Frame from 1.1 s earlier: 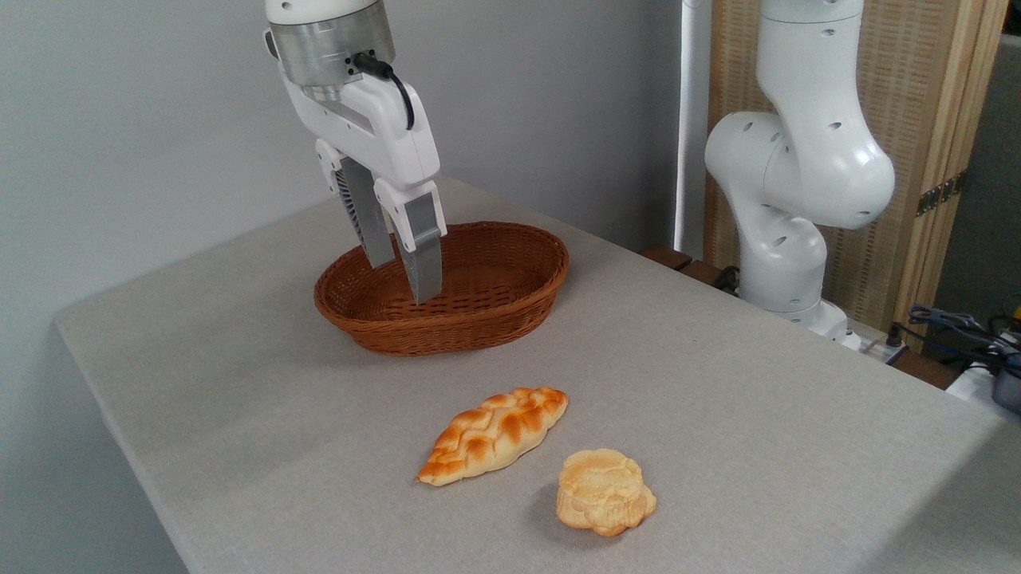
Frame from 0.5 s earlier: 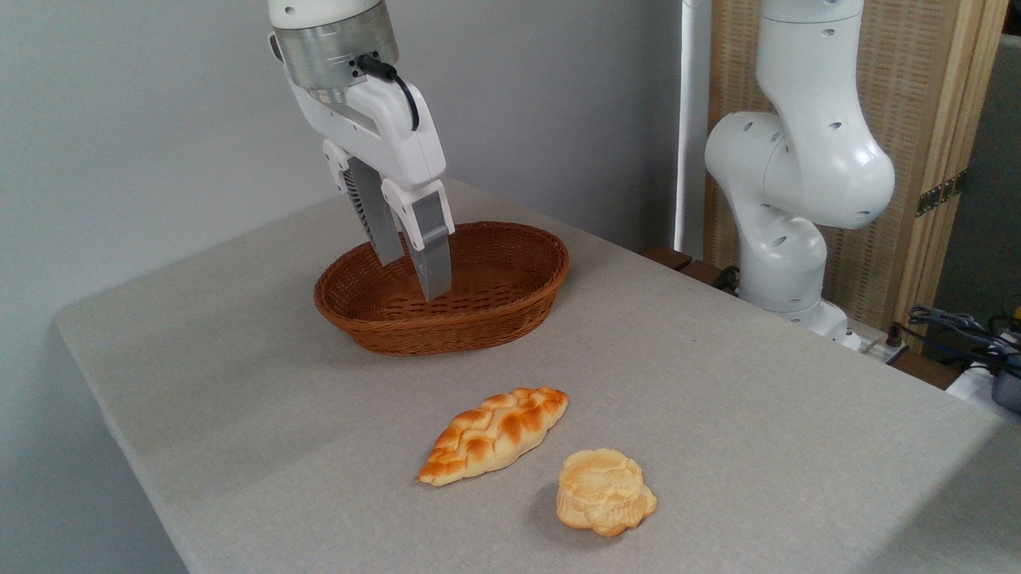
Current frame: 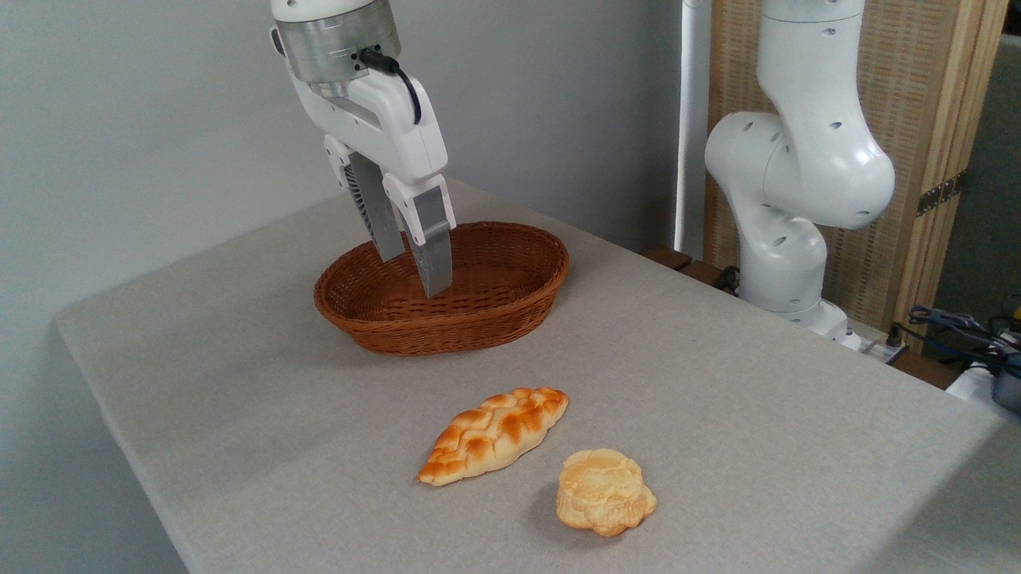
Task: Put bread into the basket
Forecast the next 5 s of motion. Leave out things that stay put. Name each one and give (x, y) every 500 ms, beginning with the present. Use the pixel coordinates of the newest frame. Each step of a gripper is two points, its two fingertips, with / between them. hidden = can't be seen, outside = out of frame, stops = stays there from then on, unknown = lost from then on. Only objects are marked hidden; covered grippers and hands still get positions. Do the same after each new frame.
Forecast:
robot gripper: (394, 258)/(439, 293) (394, 258)/(439, 293) (394, 258)/(439, 293) (394, 258)/(440, 293) (396, 260)/(442, 295) (397, 265)/(445, 300) (427, 315)/(474, 353) (494, 392)/(546, 438) (567, 433)/(625, 488) (571, 456)/(624, 511) (573, 466)/(622, 519)

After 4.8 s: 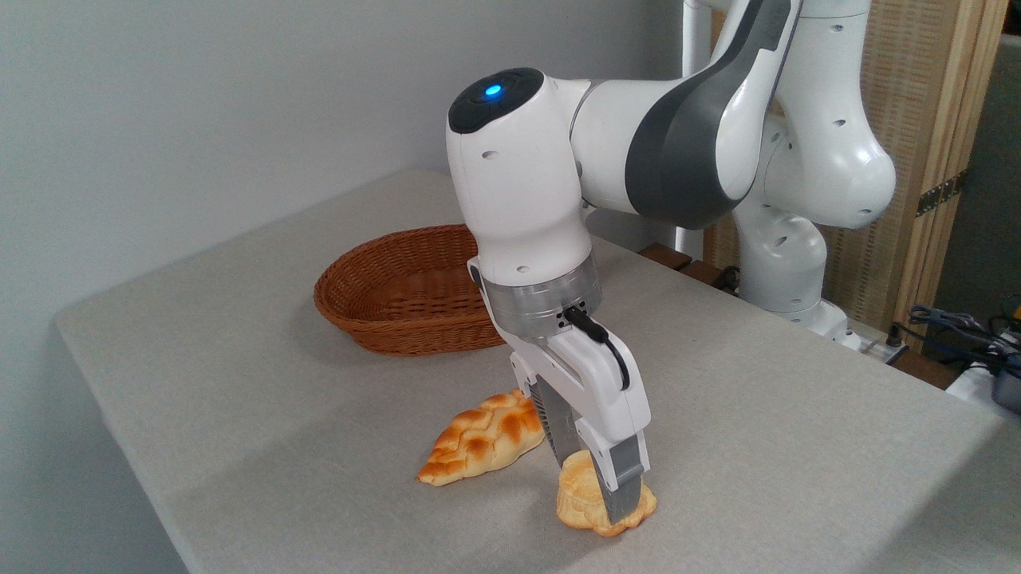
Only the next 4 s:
round pale bread roll: (605, 491) (605, 493) (582, 473) (469, 357) (415, 274) (415, 260) (428, 281) stops
robot gripper: (573, 466)/(624, 520) (574, 467)/(621, 517) (559, 452)/(590, 485) (453, 339)/(476, 365) (403, 261)/(418, 280) (404, 252)/(417, 267) (400, 244)/(423, 273) (365, 244)/(396, 277) (396, 284)/(445, 319)

